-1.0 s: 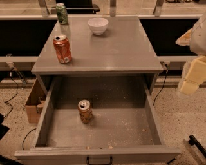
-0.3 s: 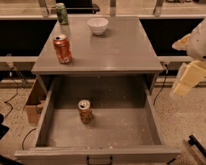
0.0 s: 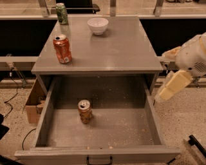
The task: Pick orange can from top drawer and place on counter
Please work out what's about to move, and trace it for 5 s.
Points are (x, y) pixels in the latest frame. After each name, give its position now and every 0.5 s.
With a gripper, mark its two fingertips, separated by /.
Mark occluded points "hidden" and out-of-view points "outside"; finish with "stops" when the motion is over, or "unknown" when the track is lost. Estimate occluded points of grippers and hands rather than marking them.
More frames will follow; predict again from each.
orange can: (85, 112) (85, 112) (85, 112) (85, 112) (85, 112) (85, 112) (85, 112) (84, 111) (84, 110) (99, 102) (117, 83)
robot gripper: (157, 100)/(163, 55) (140, 104)/(150, 64) (127, 102)/(141, 63) (122, 105)/(136, 67) (108, 115)/(120, 77) (93, 124)/(104, 87) (82, 129)/(92, 93) (76, 121)/(83, 98) (74, 115)/(80, 98) (89, 105)/(95, 89) (104, 85)/(113, 69)

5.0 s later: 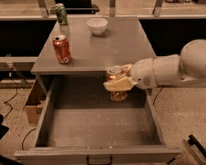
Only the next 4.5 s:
orange can: (117, 83) (125, 51) (125, 35) (126, 32) (129, 39) (127, 43) (126, 44) stops
robot gripper: (104, 85)/(113, 69) (112, 50)/(122, 36) (113, 32)/(123, 23) (115, 29)/(125, 21) (119, 37)/(129, 28) (117, 41)/(127, 32) (116, 42)/(126, 34) (113, 43)/(126, 32) (109, 48)/(134, 31) (111, 48)/(136, 24)

